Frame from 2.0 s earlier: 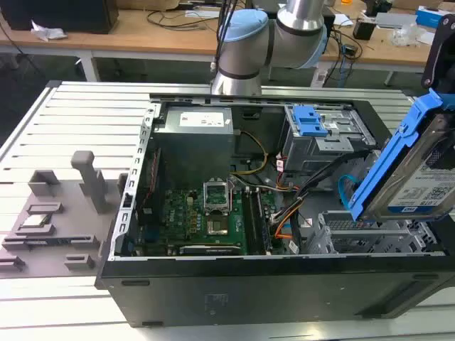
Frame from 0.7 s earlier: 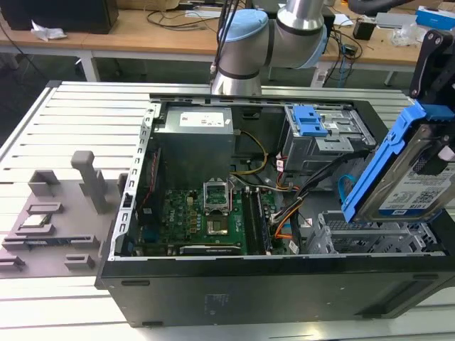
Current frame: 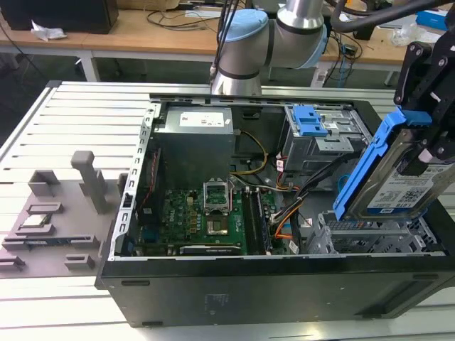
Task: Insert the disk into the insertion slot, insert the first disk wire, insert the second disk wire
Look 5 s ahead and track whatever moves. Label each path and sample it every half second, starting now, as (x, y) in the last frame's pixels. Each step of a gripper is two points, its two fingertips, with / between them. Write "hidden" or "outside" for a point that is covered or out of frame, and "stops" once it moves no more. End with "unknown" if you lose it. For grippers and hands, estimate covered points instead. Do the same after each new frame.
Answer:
hard disk in blue caddy: (408, 170) (403, 176) (398, 180) (393, 184) (390, 188) (388, 192) (384, 196) (380, 201) (361, 229) (352, 242) (352, 242)
black two-finger gripper: (409, 175)/(407, 166) (403, 180)/(400, 170) (398, 184)/(395, 175) (393, 187)/(390, 178) (390, 191)/(387, 182) (387, 196)/(384, 186) (383, 201)/(381, 191) (378, 206)/(376, 196) (378, 208)/(368, 192) (377, 204)/(367, 191) (374, 198)/(372, 194)

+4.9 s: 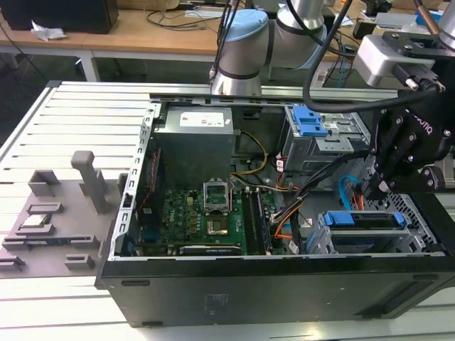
black two-finger gripper: (374, 198)/(372, 194) (374, 198)/(373, 194) (376, 197)/(374, 194) (378, 196)/(377, 192) (381, 194)/(380, 190) (384, 192)/(382, 188) (380, 188)/(379, 185) (380, 185)/(379, 181) (380, 182)/(379, 179) stops

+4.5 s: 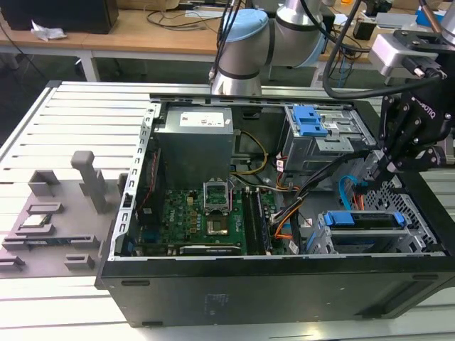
black two-finger gripper: (380, 180)/(379, 177) (381, 182)/(378, 176) (381, 183)/(377, 176) (382, 184)/(376, 175) (381, 186)/(374, 176) (379, 188)/(372, 177) (377, 190)/(370, 178) (376, 193)/(368, 179) (374, 191)/(370, 183) (374, 191)/(373, 188) (376, 196)/(375, 193)

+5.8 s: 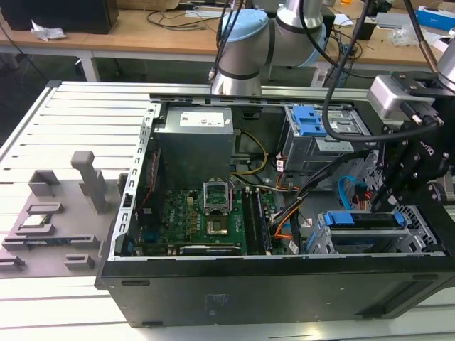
black two-finger gripper: (380, 212)/(379, 208) (381, 214)/(380, 211) (382, 216)/(380, 212) (381, 217)/(380, 214) (384, 213)/(383, 209) (388, 208)/(386, 205) (391, 203)/(390, 199) (397, 194)/(395, 189) (395, 191)/(392, 184) (387, 192)/(384, 183) (380, 192)/(376, 182)

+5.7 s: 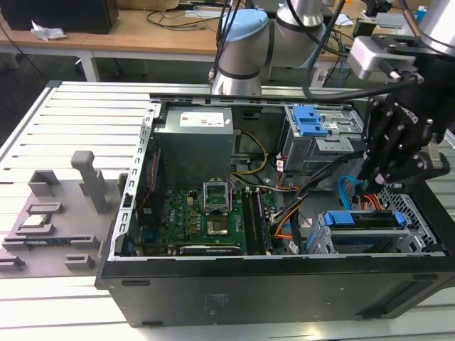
black two-finger gripper: (370, 193)/(365, 181) (366, 193)/(362, 184) (362, 193)/(359, 187) (358, 194)/(356, 190) (361, 206)/(359, 201) (365, 212)/(363, 208) (370, 215)/(368, 210) (370, 215)/(368, 211) (369, 215)/(368, 211) stops

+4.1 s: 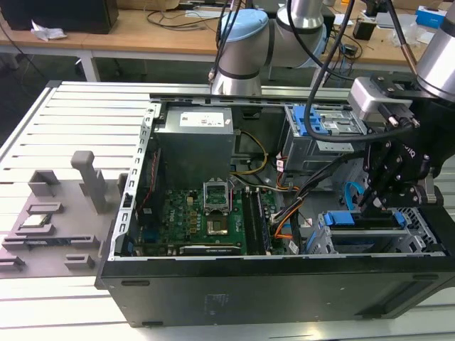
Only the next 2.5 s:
black two-finger gripper: (369, 215)/(368, 211) (367, 216)/(366, 212) (367, 215)/(366, 211) (373, 205)/(371, 200) (379, 195)/(377, 190) (383, 187)/(381, 181)

